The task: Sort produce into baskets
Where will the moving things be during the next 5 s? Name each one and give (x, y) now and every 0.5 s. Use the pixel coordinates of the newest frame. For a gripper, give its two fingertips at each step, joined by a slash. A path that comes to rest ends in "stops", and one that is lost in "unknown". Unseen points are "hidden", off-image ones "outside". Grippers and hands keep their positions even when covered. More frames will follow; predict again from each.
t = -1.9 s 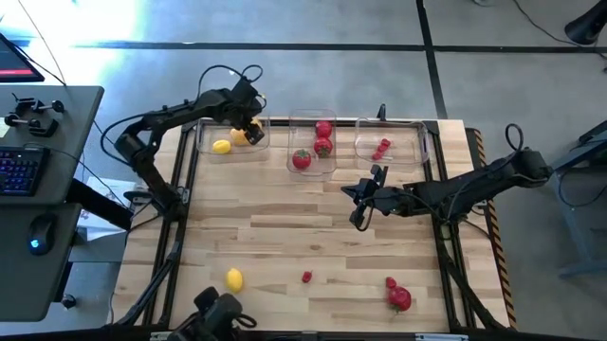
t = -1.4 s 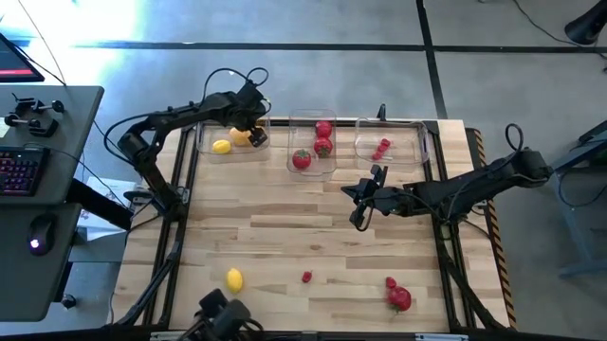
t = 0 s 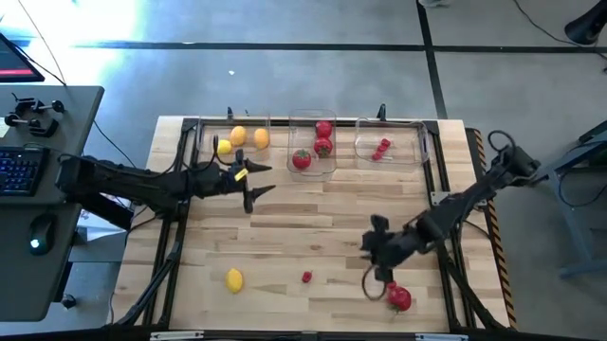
small red strawberry: (391, 282) (391, 282) (391, 282) (391, 282) hidden hidden hidden hidden (394, 155) (396, 158) (399, 161)
robot's left gripper: (272, 168)/(276, 184) (272, 169)/(276, 185) (272, 169)/(275, 185) (272, 169)/(275, 185) (272, 169)/(275, 185) (272, 170)/(275, 186) (271, 171)/(275, 187) (271, 171)/(275, 187) (271, 171)/(275, 187) (273, 179)/(275, 195) (259, 231)/(258, 234)
robot's right gripper: (361, 257)/(361, 250) (377, 274)/(385, 263) (384, 281)/(393, 270) (388, 284)/(394, 277) (375, 263)/(375, 262) (370, 153)/(370, 153) (387, 143)/(388, 142) (391, 148)/(396, 146) (389, 145)/(401, 139) (378, 159)/(379, 158) (368, 175)/(368, 175)

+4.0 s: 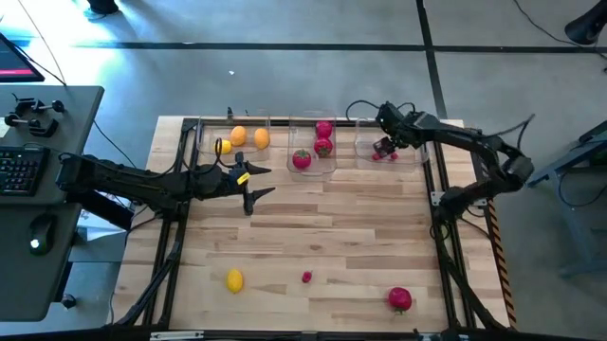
robot's left gripper: (271, 171)/(275, 187) (273, 179)/(275, 195) (259, 231)/(258, 234) (247, 257)/(243, 265) (237, 269)/(226, 283) (239, 270)/(227, 282) (245, 274)/(233, 286) (245, 272)/(235, 284) (247, 265)/(240, 281) (254, 261)/(248, 277) (245, 244)/(243, 261)
robot's right gripper: (389, 145)/(401, 139) (378, 159)/(379, 158) (368, 175)/(368, 175) (368, 175)/(368, 175) (369, 176)/(369, 176) (369, 176)/(369, 176) (369, 176)/(369, 176) (369, 176)/(369, 176) (369, 177)/(369, 177) (364, 180)/(364, 180) (355, 187)/(355, 187)

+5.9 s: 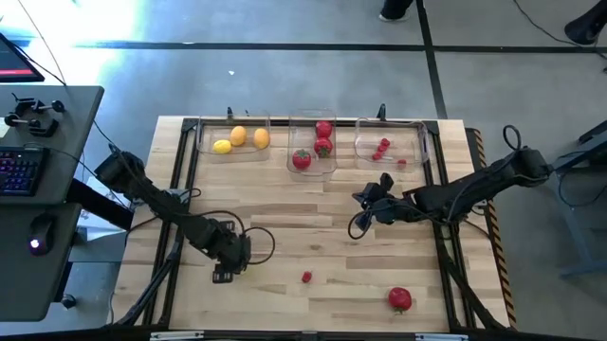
yellow lemon: hidden hidden hidden (254, 226) (255, 222) (256, 219) (258, 217) (263, 214) (271, 211) (277, 207) (279, 200)
robot's left gripper: (232, 251)/(232, 266) (223, 242)/(223, 257) (239, 235)/(238, 251) (248, 230)/(248, 247) (242, 230)/(242, 238) (246, 239)/(246, 239) (253, 230)/(253, 233) (252, 216)/(256, 229) (261, 209)/(267, 223) (270, 211)/(276, 224) (272, 201)/(276, 216)
robot's right gripper: (353, 195)/(353, 195) (353, 195)/(353, 195) (353, 195)/(353, 195) (353, 195)/(353, 195) (353, 196)/(353, 196) (338, 205)/(338, 205) (325, 213)/(325, 213) stops

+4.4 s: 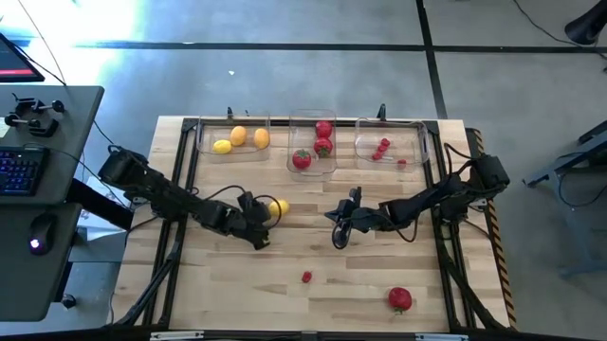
yellow lemon: (277, 208) (279, 201) (284, 196) (294, 193) (293, 196) (291, 199) (289, 202) (285, 202) stops
robot's left gripper: (268, 210)/(273, 224) (271, 202)/(276, 216) (273, 196)/(279, 209) (276, 198)/(284, 209) (284, 196)/(288, 206) (284, 198)/(287, 206) (284, 208)/(286, 212) (274, 205)/(279, 216) (275, 202)/(281, 213) (280, 204)/(285, 215) (280, 209)/(285, 220)
robot's right gripper: (325, 215)/(325, 215) (325, 215)/(325, 215) (325, 215)/(325, 215) (322, 213)/(322, 213) (308, 195)/(308, 195) (301, 200)/(302, 199) (296, 204)/(297, 202) (291, 206)/(291, 206) (295, 200)/(295, 200) (295, 196)/(295, 196) (295, 205)/(295, 205)

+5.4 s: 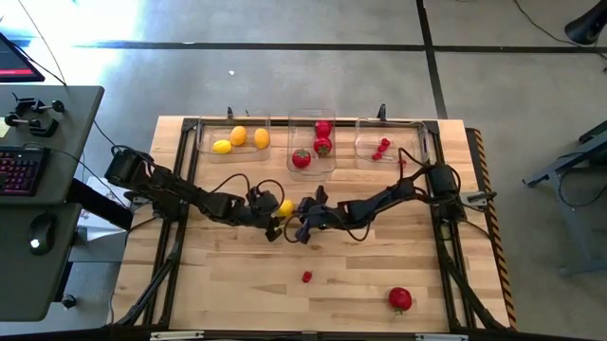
yellow lemon: (284, 208) (278, 198) (273, 187) (267, 176) (246, 140) (243, 144) (240, 148) stops
robot's left gripper: (279, 207)/(285, 218) (280, 205)/(286, 215) (282, 205)/(286, 214) (265, 179)/(270, 185) (239, 142)/(245, 147) (239, 142)/(245, 147) (238, 146)/(245, 152) (240, 136)/(250, 146) (270, 146)/(277, 158) (270, 175)/(274, 183) (274, 202)/(274, 202)
robot's right gripper: (292, 212)/(292, 212) (289, 216)/(289, 216) (291, 216)/(291, 216) (303, 209)/(303, 209) (304, 210)/(304, 210) (304, 210)/(304, 210) (303, 211)/(303, 211) (305, 208)/(305, 208) (306, 210)/(306, 210) (309, 210)/(309, 210) (319, 246)/(319, 246)

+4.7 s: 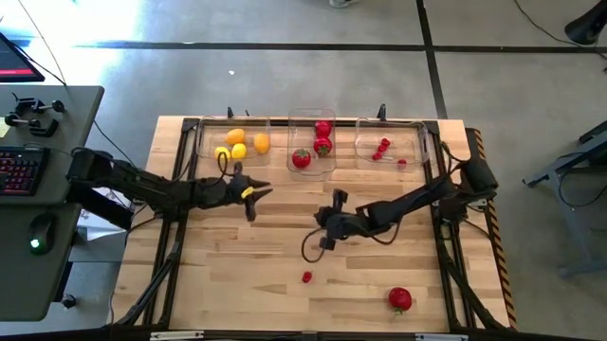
robot's left gripper: (271, 184)/(272, 188) (274, 203)/(274, 203) stops
robot's right gripper: (314, 215)/(314, 215) (319, 255)/(319, 253) (315, 272)/(312, 265) (313, 273)/(311, 268) (312, 271)/(312, 271) (312, 269)/(310, 265) (310, 271)/(308, 264) (308, 267)/(308, 267) (311, 265)/(311, 265) (312, 270)/(310, 263) (308, 265)/(308, 264)

